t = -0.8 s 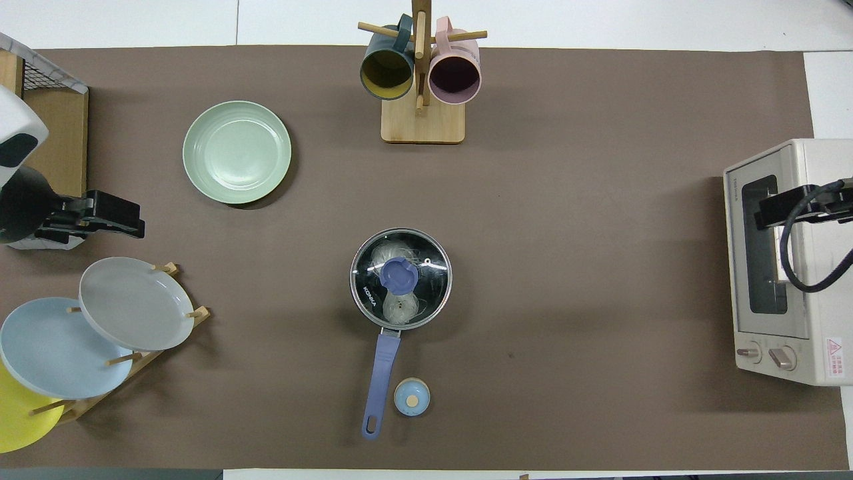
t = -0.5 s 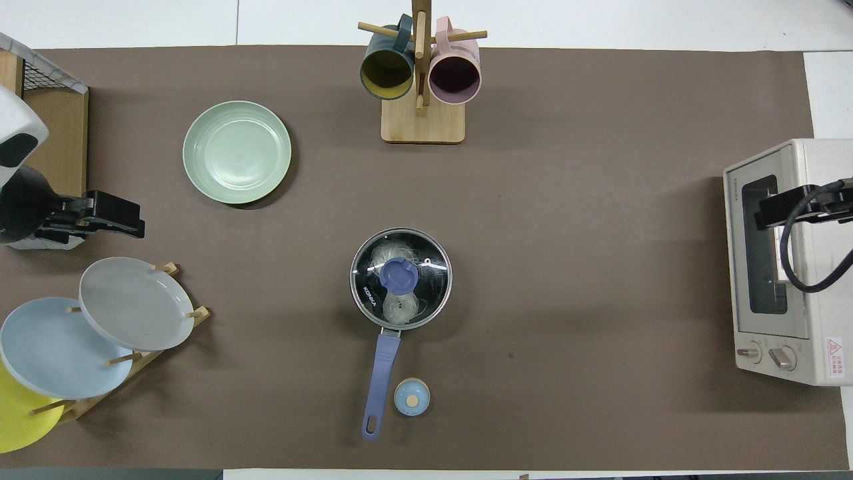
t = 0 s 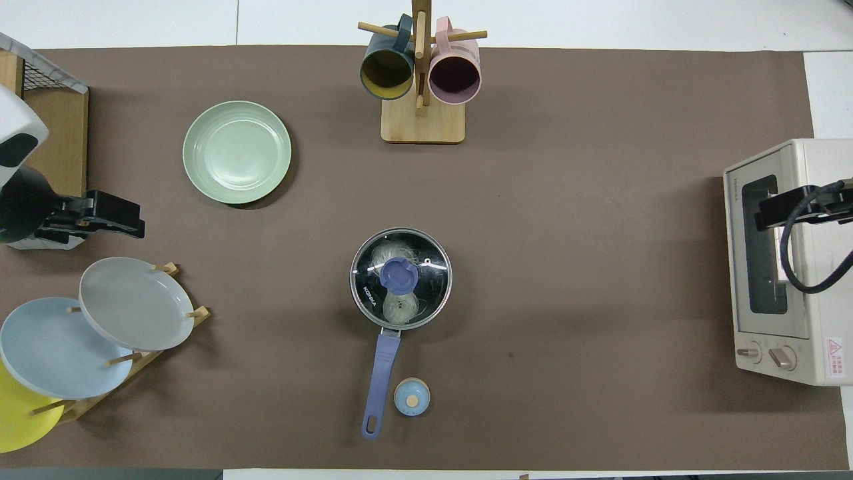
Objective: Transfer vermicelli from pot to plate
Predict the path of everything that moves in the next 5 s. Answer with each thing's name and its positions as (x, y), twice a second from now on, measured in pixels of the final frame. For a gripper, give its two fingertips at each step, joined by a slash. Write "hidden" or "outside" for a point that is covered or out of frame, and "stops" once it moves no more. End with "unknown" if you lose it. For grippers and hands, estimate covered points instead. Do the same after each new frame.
glass lid with blue knob: (401, 277) (401, 277) (401, 277) (401, 277) hidden (401, 277) (401, 275) (445, 247) (549, 204) (612, 221) (613, 243)
robot's left gripper: (135, 227)/(64, 234) (135, 227)/(64, 234) (135, 227)/(64, 234) (135, 227)/(64, 234) (135, 227)/(64, 234) (135, 227)/(63, 234) (135, 227)/(63, 234) (136, 226)/(65, 232) (227, 220)/(158, 221) (396, 250)/(340, 248) (423, 270)/(374, 268)
robot's right gripper: (837, 214)/(760, 222) (763, 214)/(689, 225) (560, 238)/(491, 237) (428, 262)/(368, 260) (424, 269)/(370, 272) (422, 277)/(375, 279) (418, 278)/(382, 280) (440, 247)/(401, 252) (592, 193)/(554, 203) (643, 208)/(610, 219) (642, 236)/(608, 246)

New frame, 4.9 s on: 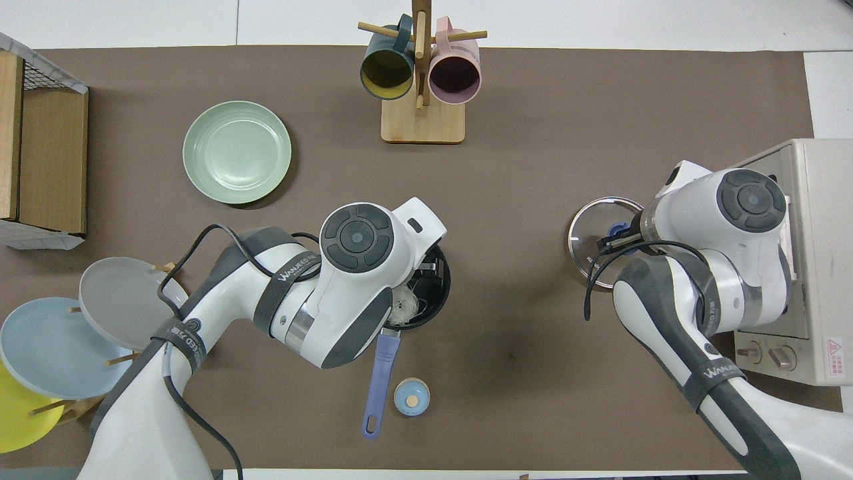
white vermicelli bundle: (397, 281) (397, 281) (397, 281) (362, 261) (293, 218) (220, 169) (236, 169) stops
robot's left gripper: (423, 269)/(373, 267) (423, 271)/(377, 269) (405, 269)/(392, 268) (371, 254)/(361, 254) (248, 174)/(237, 174) (216, 151)/(206, 151) (234, 153)/(224, 152) (240, 143)/(200, 139) (198, 146)/(141, 145) (150, 181)/(80, 181) (145, 213)/(74, 215)
robot's right gripper: (640, 235)/(608, 245) (675, 224)/(624, 238) (781, 203)/(710, 216) (798, 217)/(726, 229) (804, 213)/(731, 224) (818, 214)/(744, 223) (830, 206)/(756, 213) stops

